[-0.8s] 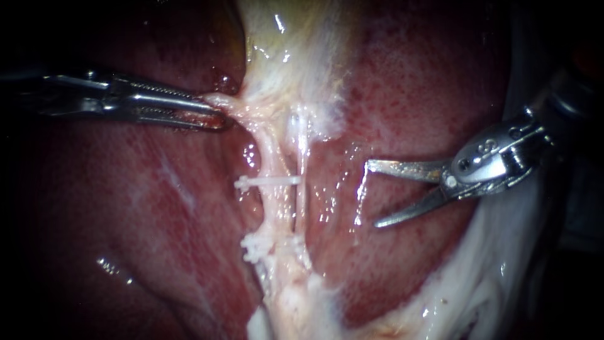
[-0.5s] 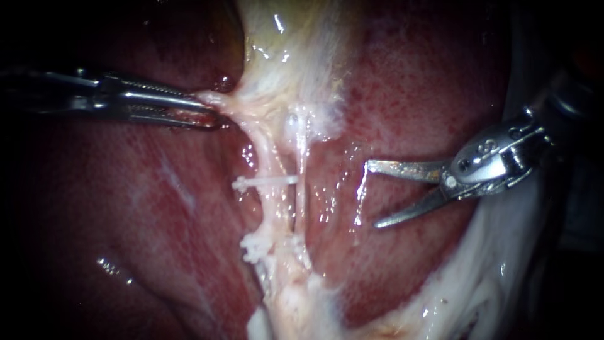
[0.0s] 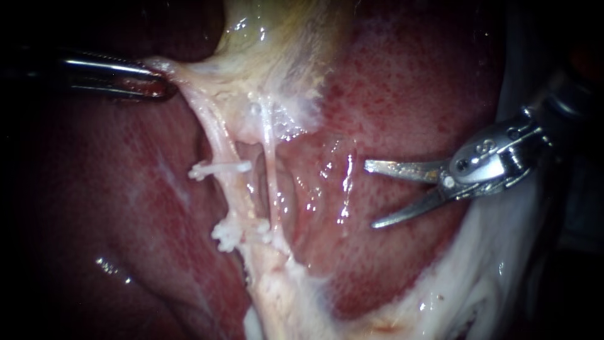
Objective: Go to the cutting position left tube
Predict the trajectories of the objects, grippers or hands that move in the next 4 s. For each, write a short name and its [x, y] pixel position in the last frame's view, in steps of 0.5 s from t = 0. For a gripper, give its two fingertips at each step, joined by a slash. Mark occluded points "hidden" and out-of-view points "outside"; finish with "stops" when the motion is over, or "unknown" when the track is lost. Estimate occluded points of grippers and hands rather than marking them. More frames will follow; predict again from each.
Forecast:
pale duct with white clips: [235, 183] [238, 185] [240, 186] [240, 186] [240, 186] [240, 186] [232, 189] [224, 192] [220, 192]
right gripper (scissors): [364, 165]/[371, 226] [306, 184]/[305, 239] [267, 192]/[265, 242] [259, 188]/[262, 233] [248, 189]/[251, 232] [205, 188]/[212, 231] [183, 186]/[190, 227] [164, 191]/[173, 234] [156, 195]/[167, 238]

